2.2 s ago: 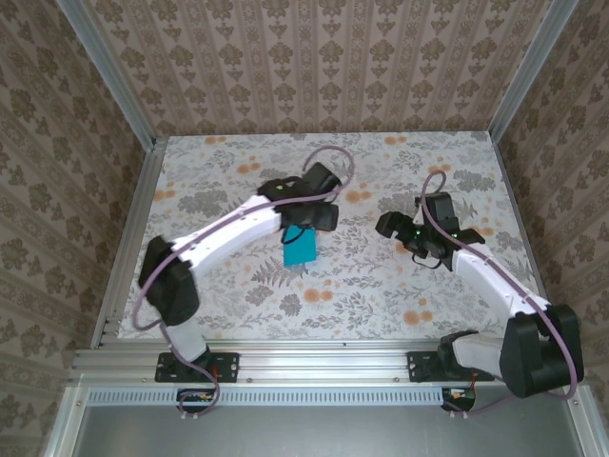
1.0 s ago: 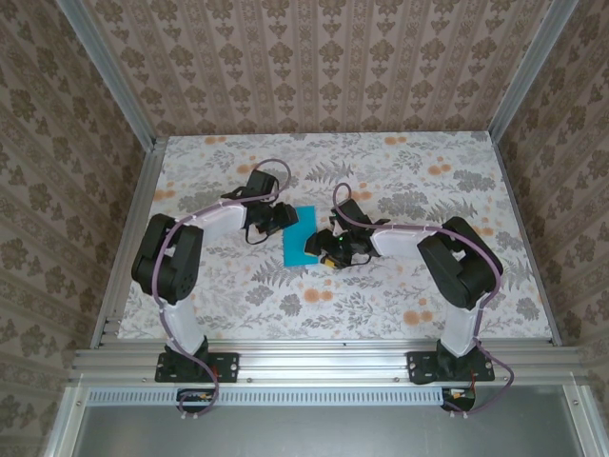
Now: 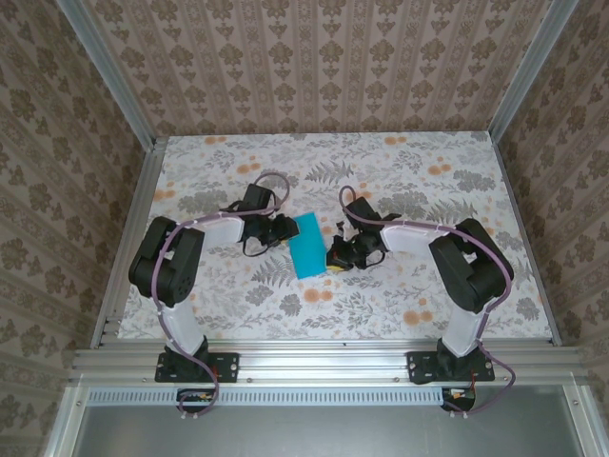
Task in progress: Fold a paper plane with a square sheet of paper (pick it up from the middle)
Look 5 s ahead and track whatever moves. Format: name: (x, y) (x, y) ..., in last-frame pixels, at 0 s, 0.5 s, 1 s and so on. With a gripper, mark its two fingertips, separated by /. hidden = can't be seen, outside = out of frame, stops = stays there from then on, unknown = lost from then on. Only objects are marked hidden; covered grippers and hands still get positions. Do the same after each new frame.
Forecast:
robot's right gripper: (327, 266)/(327, 266) (323, 261)/(324, 262) (305, 249)/(306, 250) (302, 250)/(303, 251) stops

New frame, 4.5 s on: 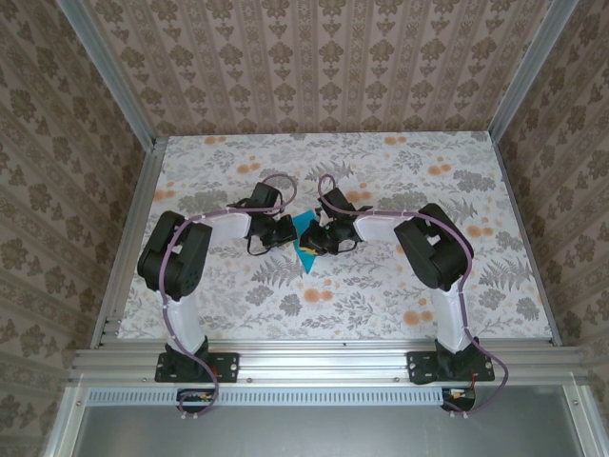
robot's right gripper: (300, 248)/(303, 250) (299, 247)/(303, 250) (302, 250)/(302, 250) (303, 250)/(303, 250) (302, 250)/(303, 250) (303, 247)/(303, 247) (304, 259)/(304, 259) (302, 262)/(302, 262) (306, 265)/(307, 265) (306, 269)/(309, 270) (310, 266)/(314, 267)

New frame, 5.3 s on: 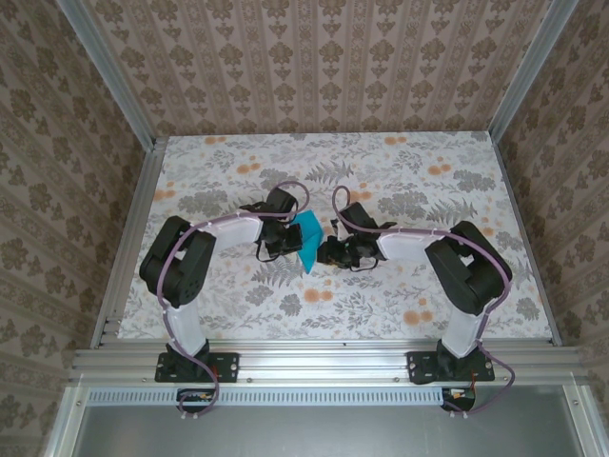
robot's left gripper: (295, 249)/(296, 249) (295, 249)/(296, 249) (295, 249)/(296, 249) (290, 235)/(298, 232) (295, 240)/(297, 239) (298, 245)/(298, 245) (297, 251)/(298, 251) stops
robot's right gripper: (318, 260)/(324, 262) (311, 261)/(317, 263) (309, 263)/(313, 264) (309, 262)/(315, 264) (310, 263)/(316, 264) (309, 264)/(316, 265) (309, 264)/(316, 265) (306, 262)/(315, 264) (303, 263)/(305, 263) (303, 267)/(303, 267) (305, 281)/(307, 281)

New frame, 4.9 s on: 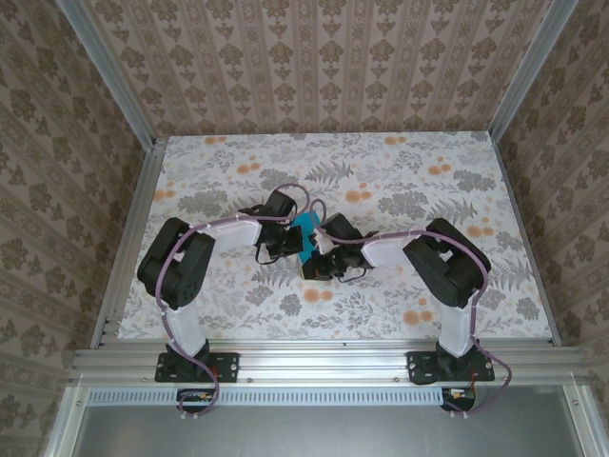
robot's left gripper: (297, 251)/(297, 251) (297, 251)/(297, 250) (297, 251)/(298, 250) (297, 251)/(298, 251) (297, 251)/(298, 251) (297, 251)/(298, 251) (297, 251)/(298, 251) (298, 251)/(298, 251) (305, 248)/(309, 247) (309, 258)/(310, 258) (306, 260)/(307, 260)
robot's right gripper: (303, 277)/(304, 278) (324, 249)/(325, 250) (309, 249)/(310, 249) (314, 246)/(315, 246) (310, 232)/(311, 233) (314, 236)/(315, 237) (319, 227)/(321, 228) (314, 244)/(315, 244) stops

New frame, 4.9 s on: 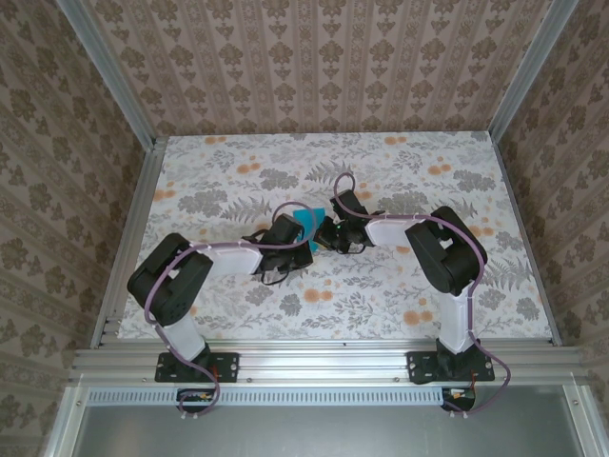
robot's left gripper: (307, 259)/(308, 259) (303, 262)/(304, 262) (304, 259)/(304, 258) (304, 259)/(304, 259) (304, 259)/(304, 259) (306, 260)/(307, 260) (300, 248)/(309, 246) (299, 248)/(304, 247) (298, 249)/(299, 249) stops
robot's right gripper: (317, 241)/(317, 242) (317, 241)/(317, 241) (317, 241)/(318, 241) (309, 249)/(309, 250) (317, 245)/(317, 245) (339, 222)/(340, 223) (350, 229)/(362, 237) (336, 237)/(353, 247) (320, 238)/(334, 247) stops

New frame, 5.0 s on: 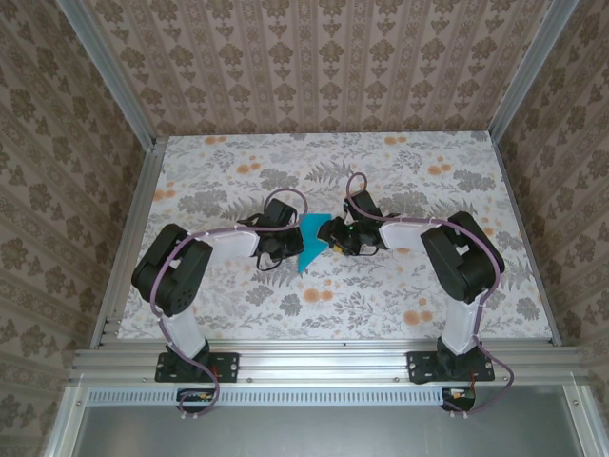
turquoise paper sheet: (313, 239) (313, 238) (318, 240) (345, 240) (340, 235) (337, 233) (335, 235) (333, 236) stops
robot's left gripper: (298, 249)/(299, 248) (298, 249)/(299, 248) (292, 247)/(301, 243) (299, 253)/(324, 254) (305, 250)/(324, 252) (311, 247)/(327, 254) (314, 253)/(325, 257) (317, 252)/(326, 255) (319, 254)/(322, 255) stops
robot's right gripper: (319, 238)/(330, 246) (315, 239)/(322, 245) (322, 246)/(322, 246) (350, 249)/(351, 249) (339, 238)/(340, 238) (333, 238)/(334, 238) (332, 239)/(333, 240) (330, 240)/(332, 241) (331, 240)/(337, 246) (340, 230)/(348, 238) (335, 238)/(341, 242)

